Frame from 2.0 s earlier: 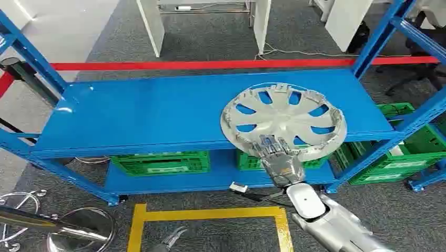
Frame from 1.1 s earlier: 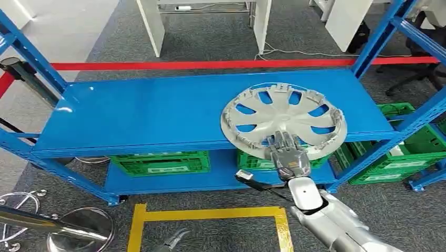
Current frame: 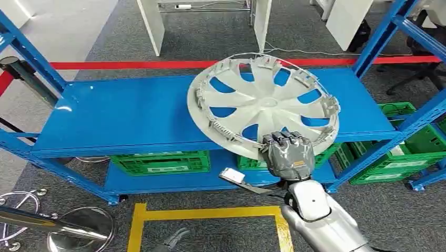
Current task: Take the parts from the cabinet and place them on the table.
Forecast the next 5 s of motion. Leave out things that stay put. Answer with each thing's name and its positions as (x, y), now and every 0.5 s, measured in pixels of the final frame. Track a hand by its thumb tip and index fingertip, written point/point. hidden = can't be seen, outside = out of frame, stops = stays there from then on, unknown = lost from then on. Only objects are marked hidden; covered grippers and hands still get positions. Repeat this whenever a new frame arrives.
grey plastic hubcap: (263, 108) (254, 87) (225, 99) (217, 102) (204, 109) (201, 111) (197, 111) (203, 115) (225, 116) (248, 109) (250, 109)
right robot hand: (272, 148)/(266, 138) (275, 144)/(267, 133) (250, 152)/(241, 142) (242, 155)/(232, 145) (234, 162)/(223, 153) (234, 164)/(223, 155) (233, 166)/(221, 157) (241, 172)/(229, 162) (264, 176)/(252, 166) (287, 174)/(275, 163) (286, 173)/(275, 163)
left robot hand: (190, 231)/(186, 228) (187, 232)/(183, 230) (189, 233)/(186, 231) (190, 233)/(186, 231) (187, 231)/(182, 229) (179, 227)/(175, 225) (173, 222)/(168, 220) (168, 218)/(164, 216) (172, 216)/(168, 215) outside outside

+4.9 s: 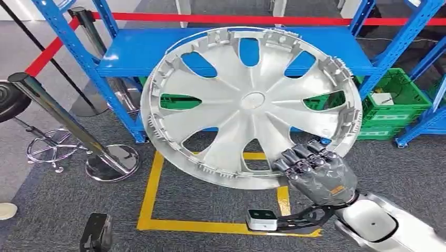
grey plastic hubcap: (251, 109) (245, 110) (234, 110) (227, 111) (222, 114) (219, 116) (218, 116) (217, 117) (216, 117) (216, 117) (227, 119)
right robot hand: (287, 173)/(276, 163) (281, 174)/(270, 164) (271, 172)/(259, 163) (263, 173)/(252, 163) (257, 174)/(246, 164) (254, 174)/(243, 165) (252, 174)/(241, 165) (251, 174)/(239, 164) (250, 174)/(238, 164) (249, 173)/(238, 164) (258, 175)/(247, 165)

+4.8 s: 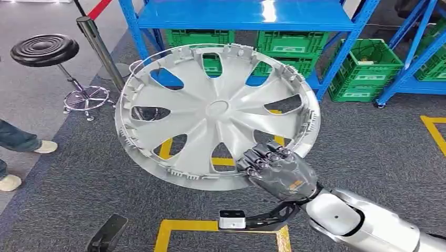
grey plastic hubcap: (217, 117) (241, 122) (265, 126) (278, 128) (289, 128) (289, 129) (289, 127) (288, 127) (285, 127) (282, 126) (280, 127)
right robot hand: (250, 173)/(239, 164) (271, 177)/(260, 167) (291, 180)/(281, 170) (304, 183)/(294, 172) (316, 185)/(305, 174) (316, 185)/(306, 174) (316, 184)/(305, 173) (315, 184)/(304, 173) (312, 185)/(301, 173) (309, 184)/(299, 173) (308, 185)/(297, 173)

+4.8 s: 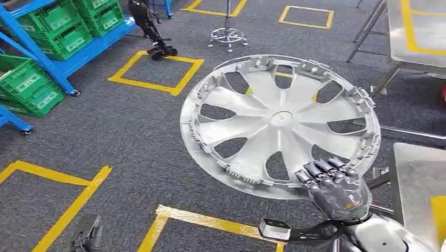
grey plastic hubcap: (280, 127) (280, 126) (280, 126) (276, 126) (267, 125) (264, 126) (261, 128) (252, 130) (243, 131) (241, 131) (238, 132)
right robot hand: (308, 185)/(298, 174) (307, 184)/(297, 173) (307, 182)/(296, 171) (303, 181)/(293, 170) (295, 178)/(285, 167) (291, 179)/(280, 167) (287, 180)/(277, 169) (279, 181)/(269, 172) (273, 183)/(263, 173) (271, 184)/(261, 173) (269, 184)/(259, 175)

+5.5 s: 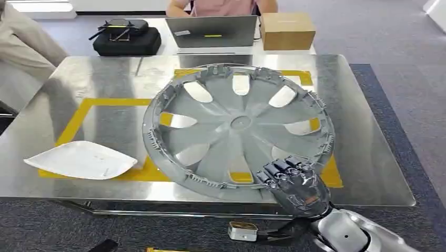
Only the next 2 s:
grey plastic hubcap: (238, 132) (240, 138) (261, 137) (264, 133) (258, 129)
right robot hand: (269, 184)/(259, 175) (263, 177)/(252, 168) (273, 163)/(263, 155) (274, 153)/(263, 143) (265, 149)/(251, 138)

